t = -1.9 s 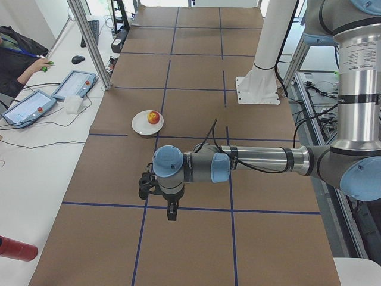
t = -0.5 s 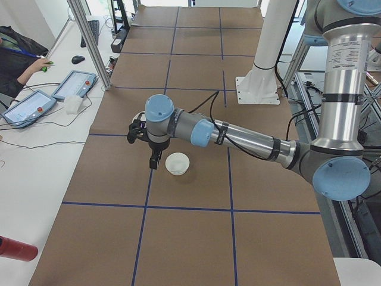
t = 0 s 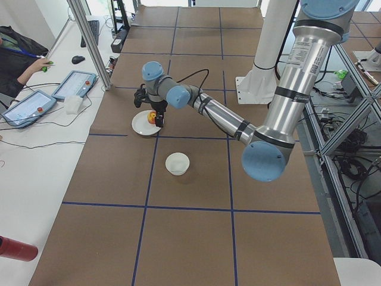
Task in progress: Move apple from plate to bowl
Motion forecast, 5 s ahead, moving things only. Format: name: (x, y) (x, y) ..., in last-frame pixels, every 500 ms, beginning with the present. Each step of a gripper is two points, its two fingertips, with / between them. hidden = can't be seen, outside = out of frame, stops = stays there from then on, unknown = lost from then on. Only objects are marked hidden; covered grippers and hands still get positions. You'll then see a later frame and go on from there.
red-yellow apple: (154, 117) (154, 117) (154, 117) (154, 117) (154, 117) (154, 117) (155, 120) (160, 131) (165, 141) (174, 153) (179, 160)
black robot gripper: (159, 127)/(161, 120) (153, 117)/(155, 111) (149, 119)/(151, 113) (147, 121)/(149, 115) (150, 122)/(151, 116) (151, 123)/(153, 117) (154, 127)/(155, 120) (159, 138)/(160, 131) (164, 148)/(165, 141) (174, 161)/(175, 153) (180, 167)/(181, 159)

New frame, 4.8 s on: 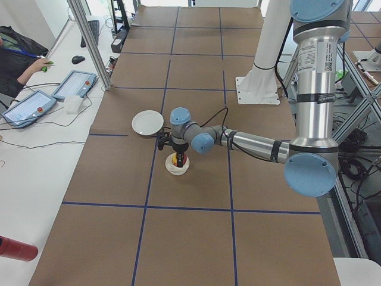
black robot gripper: (180, 167)/(180, 159) (181, 168)/(181, 160) (181, 169)/(182, 161) (175, 161)/(176, 153) (162, 147)/(164, 139) (153, 149)/(155, 141) (147, 178)/(150, 170) (142, 208)/(146, 200) (145, 220)/(148, 211) (152, 222)/(155, 212) (160, 224)/(161, 214)

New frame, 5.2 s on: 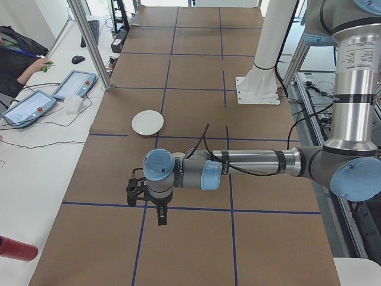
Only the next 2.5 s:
black robot gripper: (163, 225)/(163, 214) (164, 227)/(165, 216) (166, 229)/(166, 218) (168, 230)/(169, 219) stops

